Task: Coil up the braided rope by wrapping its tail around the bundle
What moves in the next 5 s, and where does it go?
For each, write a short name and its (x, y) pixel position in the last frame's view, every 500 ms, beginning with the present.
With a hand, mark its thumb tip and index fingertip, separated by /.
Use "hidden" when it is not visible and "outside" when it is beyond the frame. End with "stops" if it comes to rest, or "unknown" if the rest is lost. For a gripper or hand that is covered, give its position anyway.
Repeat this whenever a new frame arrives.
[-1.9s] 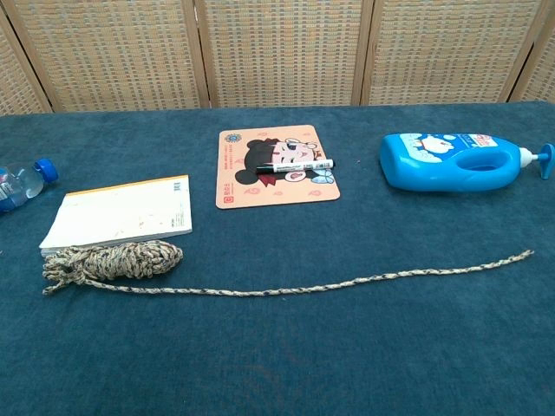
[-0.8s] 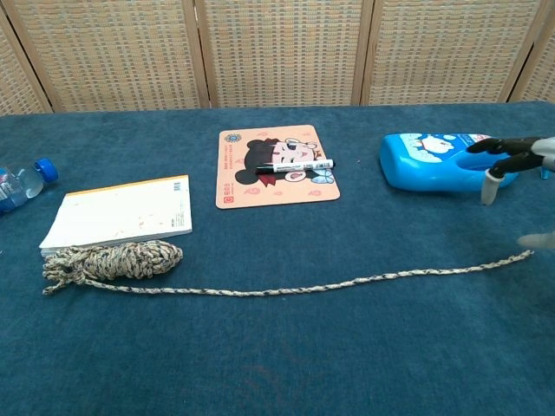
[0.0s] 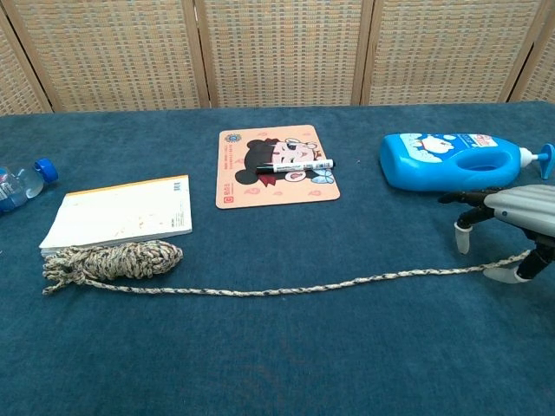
braided rope bundle with tail: (165, 264) (165, 264) (165, 264) (168, 261) (171, 259) (173, 258) (174, 258) (176, 259) (184, 224) (257, 195) (271, 187)
left robot hand: outside outside outside outside (59, 296)/(112, 198) (68, 295)/(113, 216) (87, 289)/(114, 239) (101, 275)/(116, 245) (113, 231)/(127, 202) (188, 199)/(206, 172) (220, 198)/(235, 172)
right robot hand: (484, 272)/(464, 252) (480, 273)/(473, 266) (480, 272)/(477, 268) (493, 254)/(491, 249) (511, 245)/(508, 239) (517, 239)/(514, 233) (517, 237)/(513, 231) (517, 236)/(513, 230) (519, 225)/(515, 219) (502, 98)/(497, 89) outside

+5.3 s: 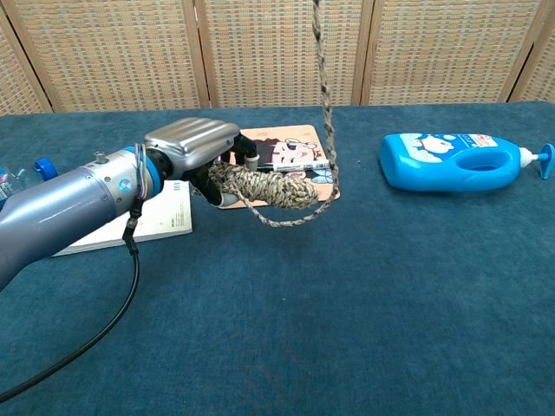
braided rope bundle with tail: (279, 182) (278, 201) (293, 203) (309, 146) (313, 75) (318, 75) (315, 85) (307, 110) (304, 128) (309, 144) (317, 132)
left robot hand: (238, 198)/(251, 172) (245, 219)/(262, 195) (259, 220)/(280, 191) (269, 171)/(285, 131) (280, 104)/(284, 64) (284, 96)/(282, 62) (285, 105)/(283, 74) (281, 130)/(284, 100) (281, 146)/(288, 117) (286, 161)/(296, 132) (289, 153)/(302, 119)
right robot hand: outside outside outside outside outside (486, 47)/(484, 40) (466, 26)/(463, 22) outside outside outside outside

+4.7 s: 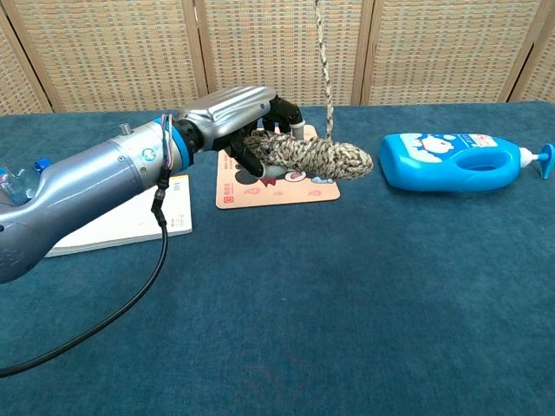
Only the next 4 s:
braided rope bundle with tail: (311, 152) (321, 119) (330, 75) (317, 46) (316, 62) (314, 61) (312, 48) (302, 24) (290, 12)
left robot hand: (287, 169)/(299, 140) (291, 142)/(304, 106) (297, 105)/(301, 66) (290, 70)/(284, 36) (287, 87)/(280, 55) (289, 85)/(282, 53) (293, 71)/(286, 35) (293, 38)/(287, 6) (285, 20)/(282, 0)
right robot hand: outside (393, 3)/(394, 0) (410, 39)/(411, 32) (432, 80)/(432, 72) (444, 72)/(443, 64) (441, 94)/(421, 63) (479, 121)/(443, 62) (539, 140)/(497, 61) outside

